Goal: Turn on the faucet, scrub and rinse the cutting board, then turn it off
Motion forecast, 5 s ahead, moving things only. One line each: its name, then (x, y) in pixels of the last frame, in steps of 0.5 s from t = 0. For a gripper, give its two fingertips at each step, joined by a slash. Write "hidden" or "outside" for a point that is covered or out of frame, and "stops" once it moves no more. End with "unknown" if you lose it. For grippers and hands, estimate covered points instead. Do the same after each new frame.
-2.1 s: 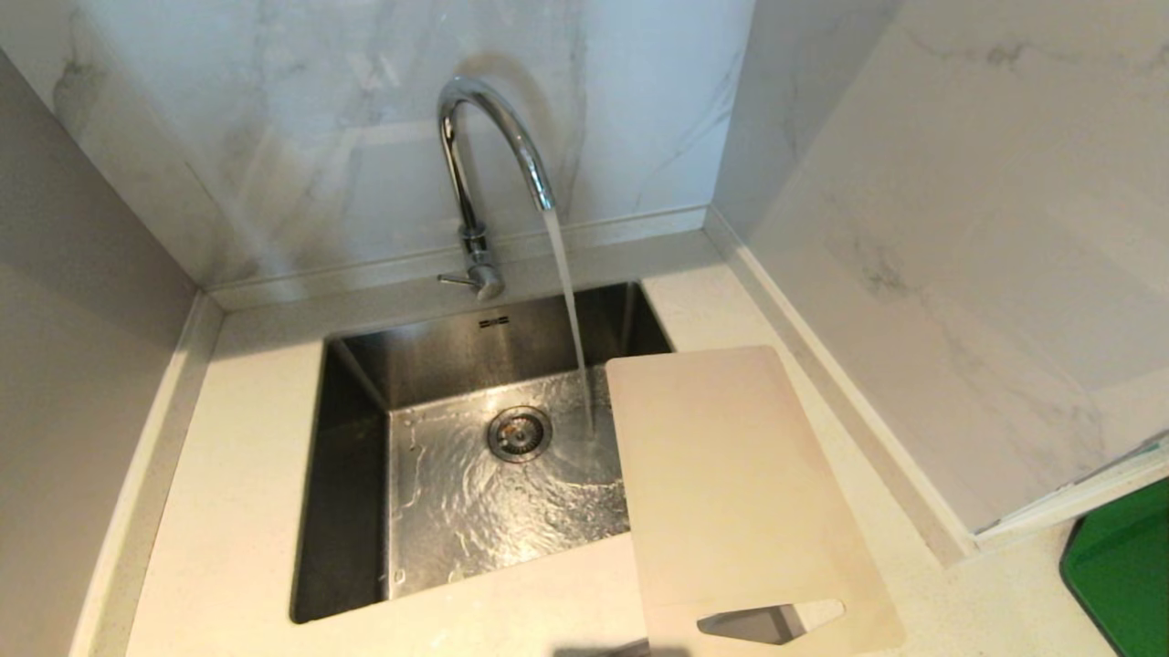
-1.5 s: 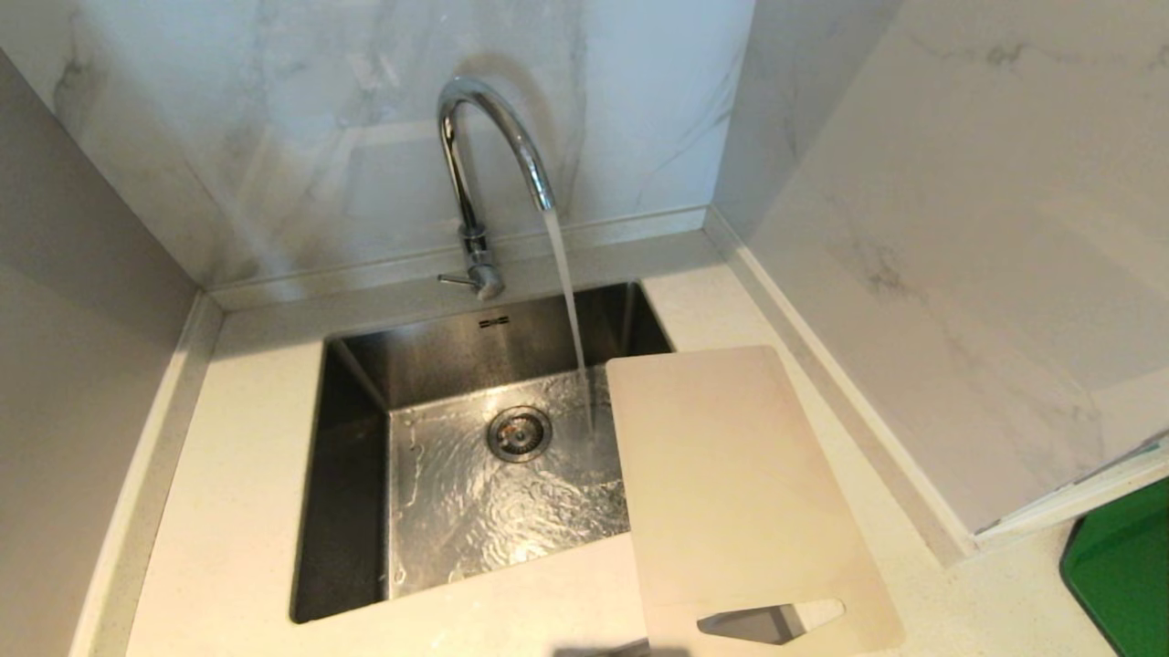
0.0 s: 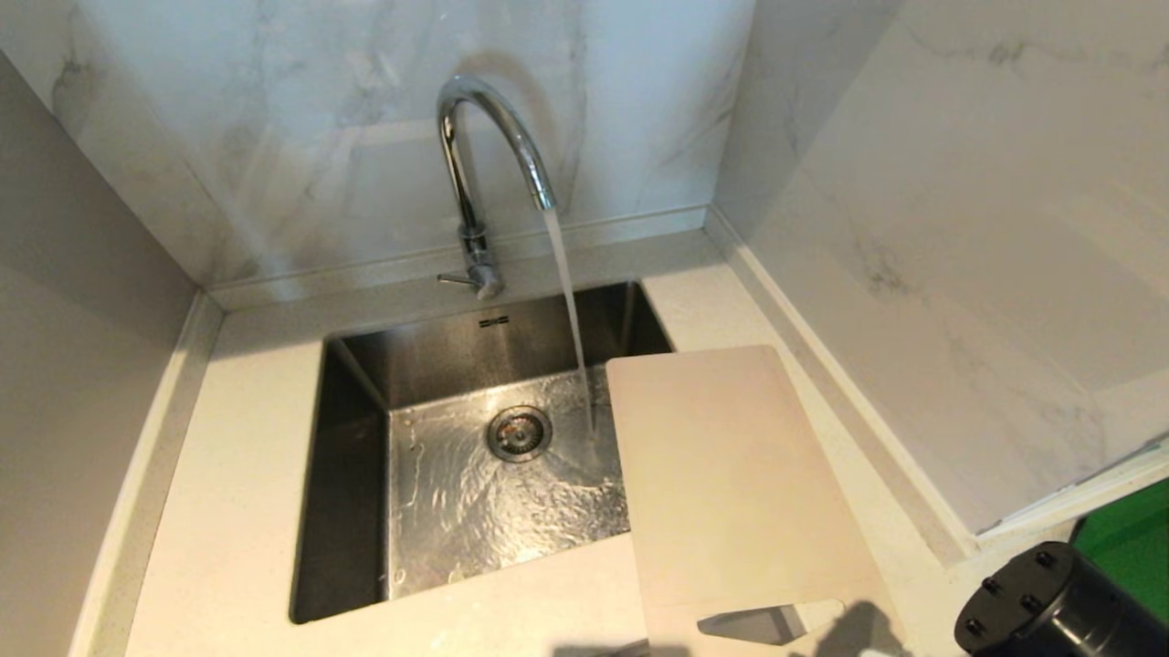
robot's right gripper: outside outside outside/(828, 618) outside/(797, 645) outside/(791, 628) outside/(795, 637) outside/(777, 627) outside/(772, 628) outside/(767, 627) stops

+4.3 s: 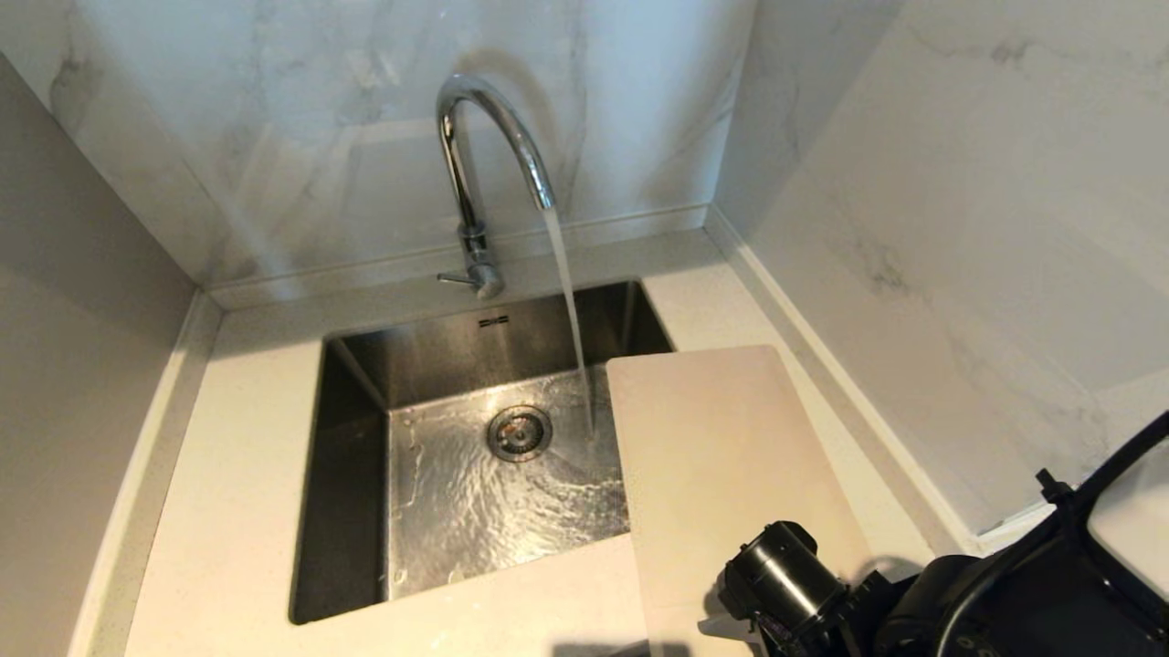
robot's right gripper: outside/(765, 632) outside/(766, 636) outside/(757, 636) outside/(762, 647) outside/(758, 643) outside/(765, 652) outside outside outside outside/(757, 645) outside/(759, 650)

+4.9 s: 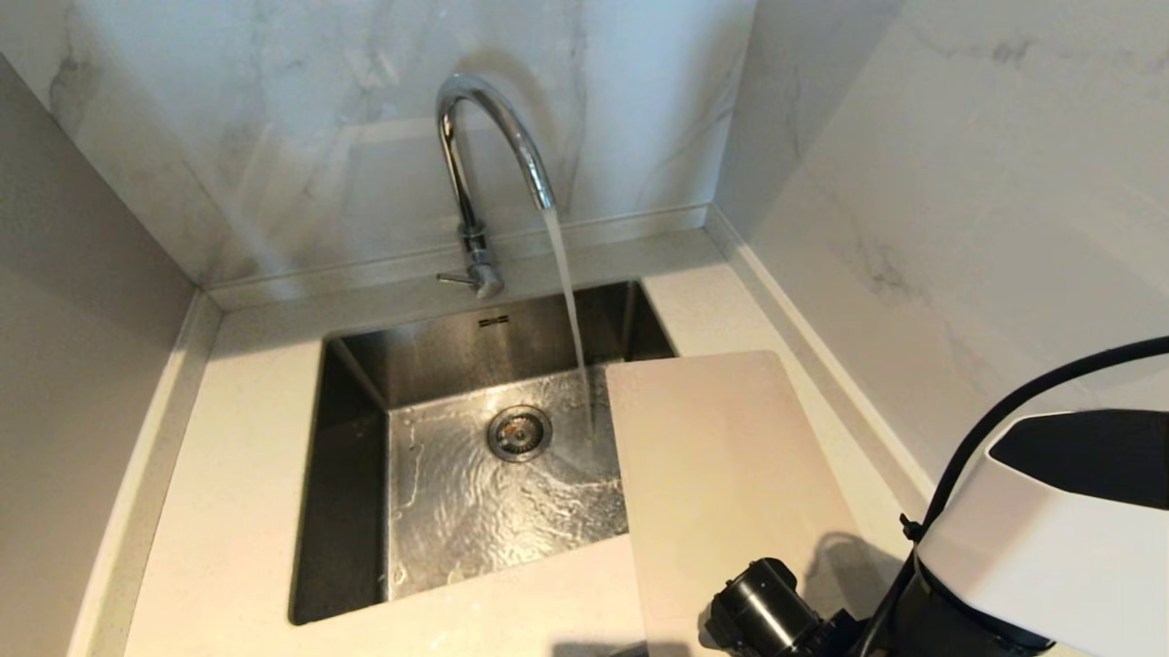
beige cutting board: (740, 513) (740, 515) (740, 517) (740, 518) (739, 523) (737, 529) (725, 538) (716, 546) (716, 535) (736, 535) (747, 532)
robot's right gripper: outside/(758, 649) outside outside outside outside outside outside outside outside outside outside

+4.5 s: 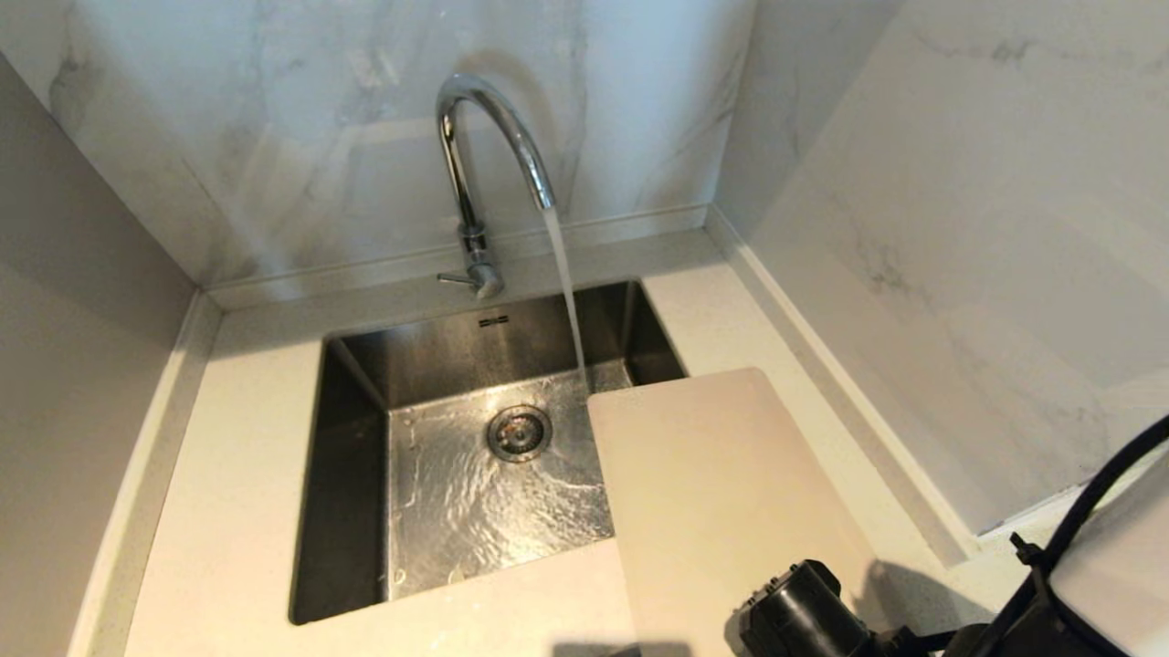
beige cutting board: (738, 535) (747, 531) (757, 528) (769, 525) (784, 522) (800, 519) (788, 484) (751, 482) (732, 502) (660, 533) (633, 554)
robot's right gripper: outside outside outside outside/(831, 639) (856, 620)/(848, 605) (872, 592)/(866, 579) (854, 543)/(849, 532) (826, 545)/(822, 534) (819, 571)/(815, 560) (784, 603)/(779, 594) (765, 625)/(759, 618)

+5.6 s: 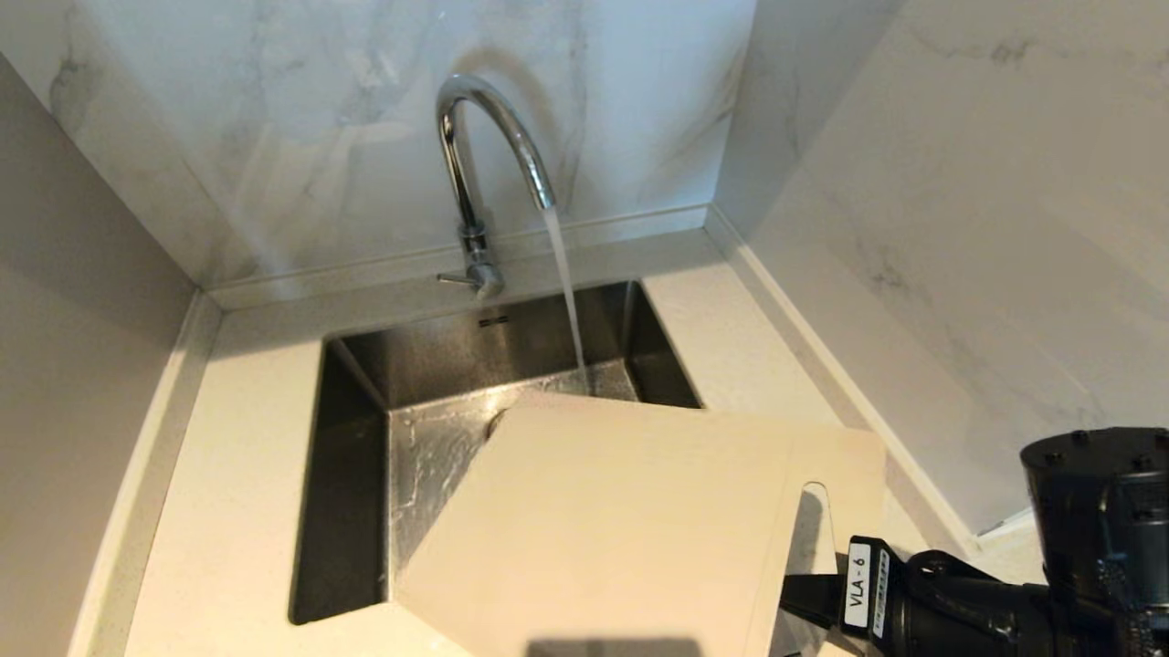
beige cutting board: (650, 546) (650, 537) (644, 527) (635, 517) (634, 502) (632, 482) (615, 478) (605, 480) (597, 469) (591, 455) (586, 440)
robot's right gripper: (770, 590)/(763, 584) (754, 557)/(746, 552) (758, 533)/(749, 529) (750, 510)/(741, 506) (746, 499)/(738, 495) (744, 464)/(736, 460) (723, 448)/(715, 444) (705, 453)/(698, 450) (697, 442)/(689, 440) (691, 426)/(684, 424) (681, 410)/(674, 407)

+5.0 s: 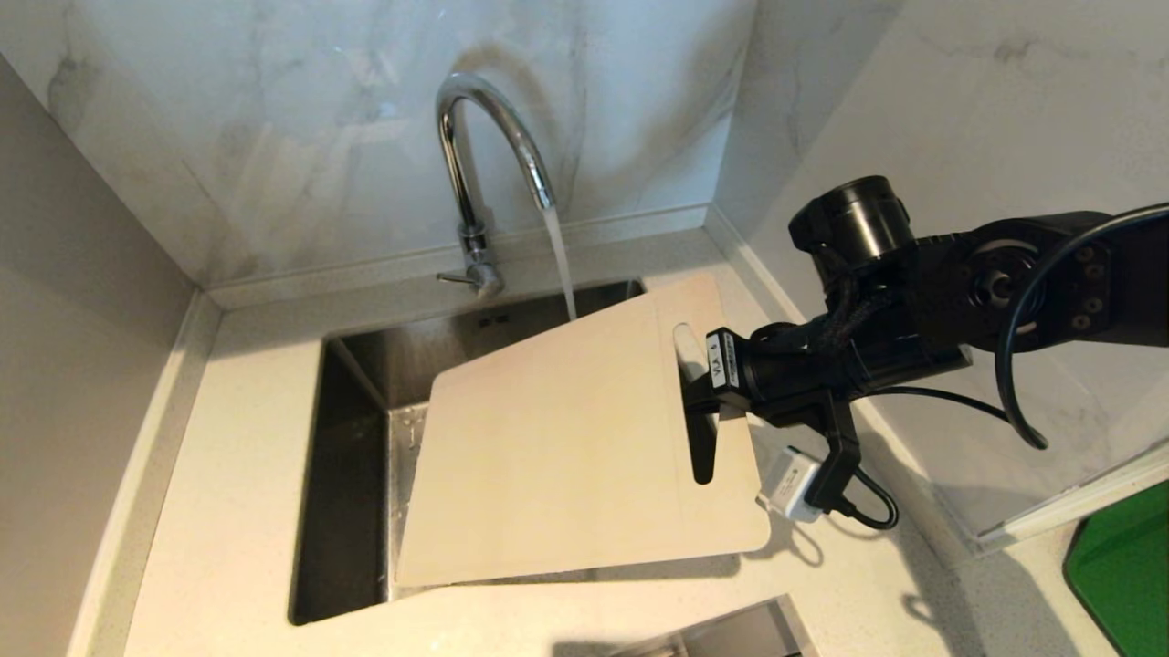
beige cutting board: (586, 440) (578, 411) (570, 399) (560, 387) (556, 382) (552, 378) (547, 377) (535, 372) (525, 376) (520, 373) (515, 360)
robot's right gripper: (681, 410)/(674, 407) (670, 382)/(663, 379) (663, 376)/(657, 373) (653, 363)/(646, 360) (646, 358)/(640, 355) (639, 353)/(633, 350) (637, 353)/(631, 350) (622, 347)/(616, 344) (611, 348)/(606, 346) (607, 348)/(601, 346) (604, 338)/(599, 336)

